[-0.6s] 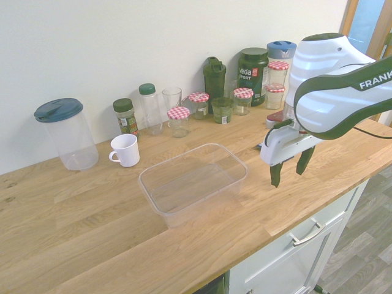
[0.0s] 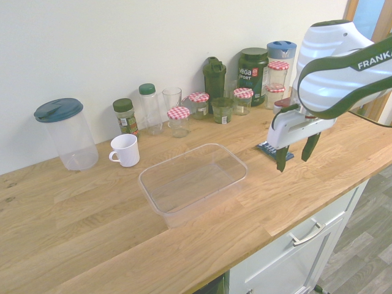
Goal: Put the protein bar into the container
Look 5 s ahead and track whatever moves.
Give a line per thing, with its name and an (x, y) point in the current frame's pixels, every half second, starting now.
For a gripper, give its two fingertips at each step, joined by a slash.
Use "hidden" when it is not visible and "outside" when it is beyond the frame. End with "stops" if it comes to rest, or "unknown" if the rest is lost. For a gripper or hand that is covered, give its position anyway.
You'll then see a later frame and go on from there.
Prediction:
blue protein bar: (275, 152) (275, 152) (275, 152) (275, 152) (275, 152) (276, 151) (278, 151) (279, 148) (279, 133) (254, 139) (228, 144)
robot gripper: (281, 171)/(305, 160) (275, 165)/(298, 155) (270, 159)/(291, 150) (266, 154)/(286, 145) (265, 156)/(284, 146) (269, 154)/(283, 146) (271, 153)/(280, 147) (272, 150)/(281, 144) (273, 135)/(281, 129) (247, 141)/(256, 134) (221, 147)/(230, 140)

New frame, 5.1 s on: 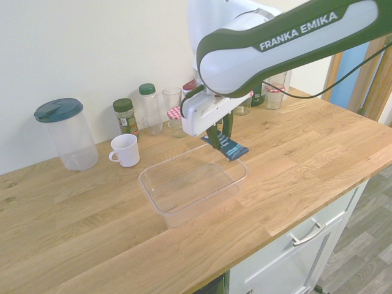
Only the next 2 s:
blue protein bar: (225, 145) (215, 152) (205, 160) (198, 166) (201, 171)
robot gripper: (217, 148)/(227, 140) (208, 156)/(217, 148) (198, 164)/(207, 156) (190, 170)/(200, 161) (190, 169)/(203, 159)

